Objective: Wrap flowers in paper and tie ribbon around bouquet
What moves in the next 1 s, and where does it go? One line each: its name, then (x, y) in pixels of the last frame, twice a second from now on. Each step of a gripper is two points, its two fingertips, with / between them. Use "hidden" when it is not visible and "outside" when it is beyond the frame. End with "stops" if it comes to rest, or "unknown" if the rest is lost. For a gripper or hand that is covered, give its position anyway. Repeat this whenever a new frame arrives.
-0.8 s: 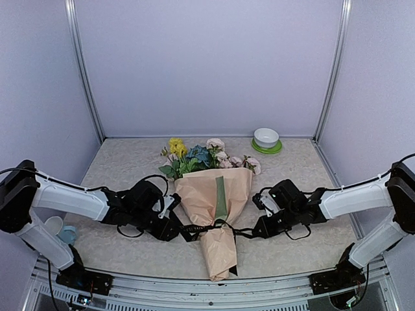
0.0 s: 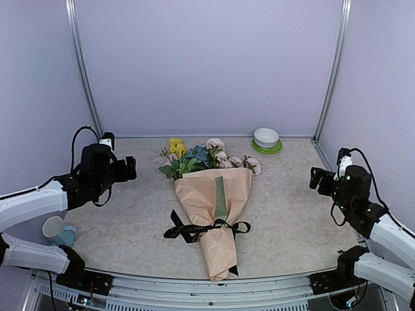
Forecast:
robot's left gripper: (110, 163)/(135, 161) (86, 168)/(108, 162) (89, 170)/(110, 167)
robot's right gripper: (312, 168)/(335, 174) (323, 177)/(346, 181) (308, 170)/(330, 167)

